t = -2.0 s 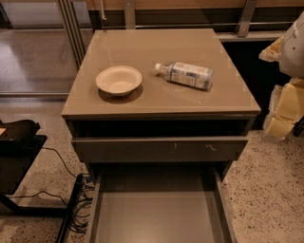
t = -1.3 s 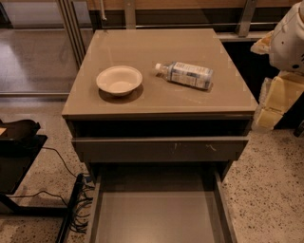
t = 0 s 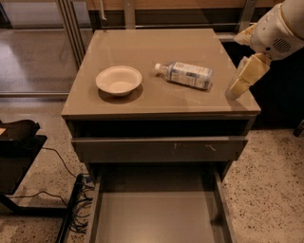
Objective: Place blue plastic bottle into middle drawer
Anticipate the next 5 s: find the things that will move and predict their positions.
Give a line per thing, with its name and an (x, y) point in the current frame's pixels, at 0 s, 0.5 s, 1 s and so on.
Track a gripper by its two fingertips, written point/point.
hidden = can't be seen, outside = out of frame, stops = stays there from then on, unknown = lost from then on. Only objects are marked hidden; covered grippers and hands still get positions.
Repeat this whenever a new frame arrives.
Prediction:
clear plastic bottle with blue label: (186, 75) (186, 75) (186, 75) (186, 75) (186, 75) (186, 75) (185, 75) (184, 79) (186, 80) (189, 80) (192, 80)
robot gripper with yellow fingers: (230, 97)/(235, 39) (213, 94)/(220, 42) (196, 91)/(206, 44) (183, 89)/(195, 47) (178, 91)/(191, 51) (176, 93)/(189, 57) (173, 93)/(187, 61) (174, 89)/(183, 67) (176, 88)/(185, 69) (179, 89)/(188, 68) (182, 89)/(192, 67)

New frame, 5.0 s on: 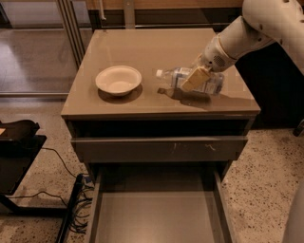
clear plastic bottle with blue label: (192, 80) (203, 84) (209, 94) (208, 123) (205, 139) (199, 155) (190, 183) (186, 182) (185, 182) (182, 187) (181, 194)
robot gripper with yellow fingers: (182, 89)/(192, 67) (191, 93)/(200, 68) (195, 104)/(205, 76) (193, 132)/(202, 106) (191, 148)/(199, 123) (186, 164)/(195, 139) (178, 190)/(188, 168) (176, 189)/(186, 168) (175, 189)/(185, 168) (172, 193)/(182, 173) (172, 201)/(181, 182)

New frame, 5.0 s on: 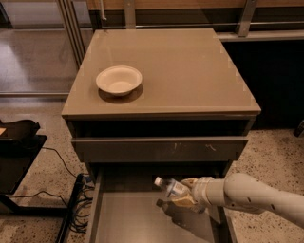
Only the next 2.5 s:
clear plastic bottle with blue label: (181, 194) (177, 200) (174, 204) (172, 206) stops
robot gripper with yellow fingers: (172, 201)/(181, 182) (169, 208)/(178, 189) (166, 212)/(175, 192) (165, 213)/(174, 194) (165, 213)/(174, 193) (165, 218)/(179, 187)

